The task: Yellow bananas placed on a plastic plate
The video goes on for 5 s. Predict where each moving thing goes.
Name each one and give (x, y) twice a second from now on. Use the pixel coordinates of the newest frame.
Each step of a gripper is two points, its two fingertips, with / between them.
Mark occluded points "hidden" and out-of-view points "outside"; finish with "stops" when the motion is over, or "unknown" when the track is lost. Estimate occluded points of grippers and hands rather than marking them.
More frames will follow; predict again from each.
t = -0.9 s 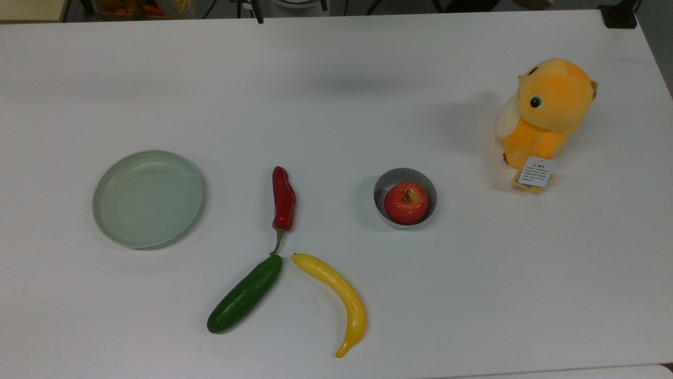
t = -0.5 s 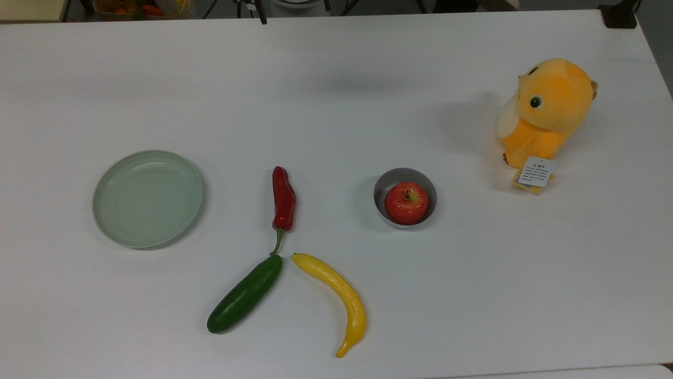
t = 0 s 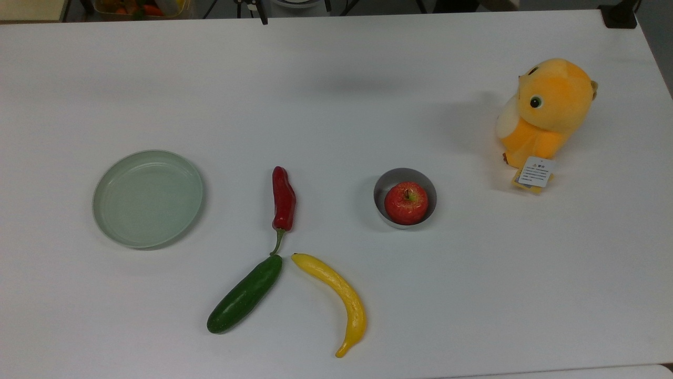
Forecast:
yellow banana: (343, 296) (343, 296) (343, 296) (343, 296) (343, 296) (343, 296) (343, 297) (333, 301) (324, 306) (316, 285) (257, 236)
gripper: (267, 21)/(324, 9) (262, 68)/(321, 56) (270, 154)/(331, 144) (282, 227)/(339, 222) (293, 263)/(345, 257) (298, 273)/(347, 267) (306, 275)/(353, 269) (314, 280)/(345, 276) (321, 282)/(336, 280) (322, 271)/(340, 270) (270, 211)/(291, 212)

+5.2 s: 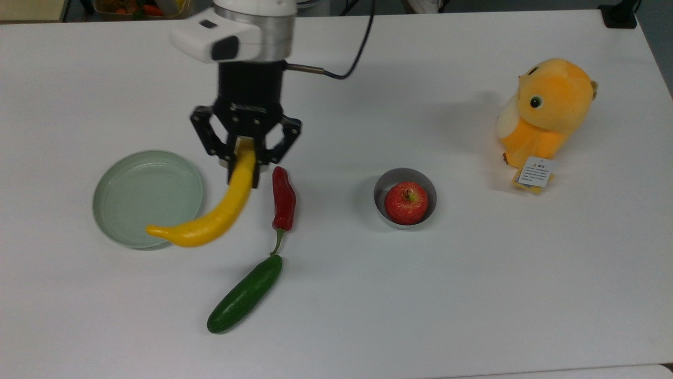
yellow banana: (221, 210) (154, 187) (137, 197) (148, 219) (154, 216) (160, 213) stops
gripper: (232, 182)/(253, 185) (167, 159)/(186, 163) (151, 171)/(167, 174) (159, 196)/(175, 198) (152, 195)/(184, 200) (135, 186)/(184, 195) (139, 127)/(192, 139) (175, 29)/(230, 43) outside outside/(370, 5) (284, 32)/(342, 29)

